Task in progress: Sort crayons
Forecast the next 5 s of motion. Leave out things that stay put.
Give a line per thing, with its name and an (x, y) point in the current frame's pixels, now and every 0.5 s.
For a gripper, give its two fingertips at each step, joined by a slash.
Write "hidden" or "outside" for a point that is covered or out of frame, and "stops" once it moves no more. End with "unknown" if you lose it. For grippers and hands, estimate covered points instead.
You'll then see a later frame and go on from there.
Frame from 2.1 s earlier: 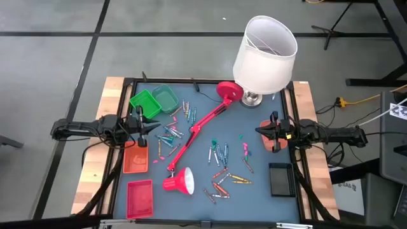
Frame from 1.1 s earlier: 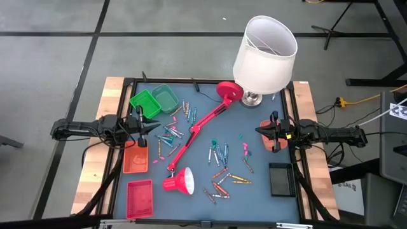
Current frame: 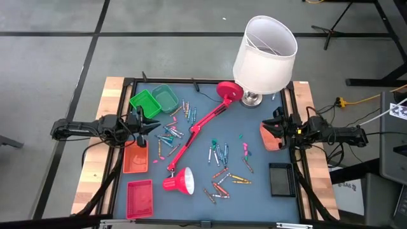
robot's right gripper: (263, 126)/(262, 122) (254, 135)/(253, 128) (247, 152)/(245, 145) (245, 169)/(246, 162) (249, 170)/(252, 165) (249, 170)/(252, 165) (249, 170)/(252, 165) (250, 168)/(251, 167) (250, 168)/(251, 167) (261, 152)/(262, 151) (272, 139)/(273, 138)

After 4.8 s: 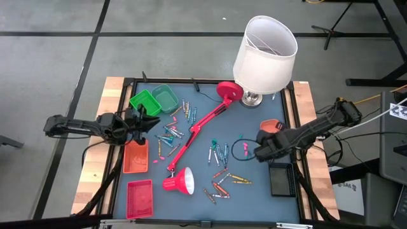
robot's left gripper: (161, 118)/(161, 120) (174, 118)/(175, 120) (181, 118)/(182, 120) (185, 113)/(186, 118) (185, 125)/(185, 129) (183, 130)/(183, 133) (182, 133)/(182, 137) (182, 134)/(182, 136) (183, 133)/(183, 133) (188, 118)/(188, 118) (183, 95)/(183, 95)
robot's right gripper: (271, 141)/(271, 141) (276, 138)/(276, 138) (274, 139)/(275, 137) (273, 140)/(276, 135) (272, 140)/(276, 135) (272, 141)/(275, 135) (270, 141)/(274, 136) (270, 140)/(273, 135) (267, 141)/(269, 136) (261, 142)/(264, 136) (252, 144)/(254, 138)

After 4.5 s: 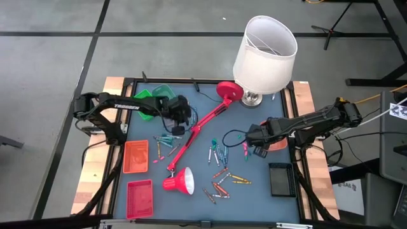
robot's left gripper: (188, 118)/(188, 118) (183, 95)/(183, 95) (172, 89)/(172, 89) stops
robot's right gripper: (261, 142)/(264, 136) (252, 144)/(254, 138) (242, 145)/(244, 139) (236, 148)/(238, 142) (235, 160)/(236, 154) (238, 177)/(239, 170) (235, 179)/(236, 173) (234, 179)/(235, 173) (234, 177)/(235, 173) (235, 175)/(235, 175) (241, 172)/(241, 171)

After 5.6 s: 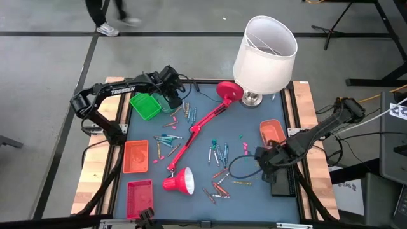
robot's left gripper: (177, 91)/(178, 94) (179, 94)/(181, 97) (179, 94)/(181, 98) (179, 94)/(181, 98) (179, 94)/(181, 98) (180, 96)/(182, 99) (183, 100)/(184, 104) (188, 105)/(188, 109) (183, 114)/(185, 118) (163, 134)/(166, 136) (166, 144)/(170, 146)
robot's right gripper: (263, 167)/(263, 166) (270, 162)/(270, 162) (276, 168)/(276, 167) (280, 171)/(281, 170) (282, 169)/(282, 168) (282, 171)/(283, 168) (279, 173)/(282, 168) (262, 183)/(264, 178) (249, 170)/(251, 164) (247, 166)/(249, 160) (248, 166)/(248, 159)

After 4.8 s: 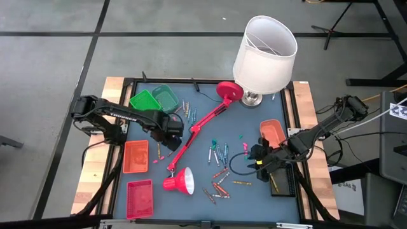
reddish brown crayon: (174, 149) hidden hidden hidden hidden hidden hidden hidden (215, 111) stops
robot's left gripper: (162, 140)/(166, 142) (171, 148)/(174, 150) (170, 150)/(173, 153) (169, 151)/(172, 153) (170, 152)/(171, 152) (171, 150)/(171, 150) (186, 134)/(186, 135) (209, 121)/(209, 121) (213, 113)/(213, 113) stops
robot's right gripper: (248, 166)/(248, 159) (248, 166)/(248, 159) (248, 166)/(248, 159) (248, 166)/(248, 159) (248, 166)/(248, 159) (247, 163)/(247, 156) (237, 147)/(239, 140) (224, 126)/(226, 119) (220, 115)/(221, 108) (213, 114)/(214, 106) (213, 110)/(214, 109)

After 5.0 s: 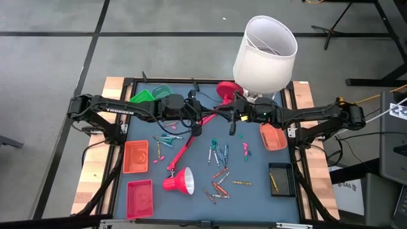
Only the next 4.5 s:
robot's left gripper: (214, 112)/(214, 112) (214, 112)/(214, 113) (206, 106)/(207, 110) (183, 99)/(185, 102) (171, 96)/(173, 97) (171, 96)/(173, 97) (172, 97)/(173, 98) (181, 115)/(182, 117) (180, 131)/(180, 134) (181, 134)/(181, 137)
robot's right gripper: (213, 110)/(214, 109) (213, 110)/(214, 109) (224, 111)/(224, 109) (242, 122)/(243, 121) (260, 132)/(260, 132) (270, 134)/(271, 134) stops

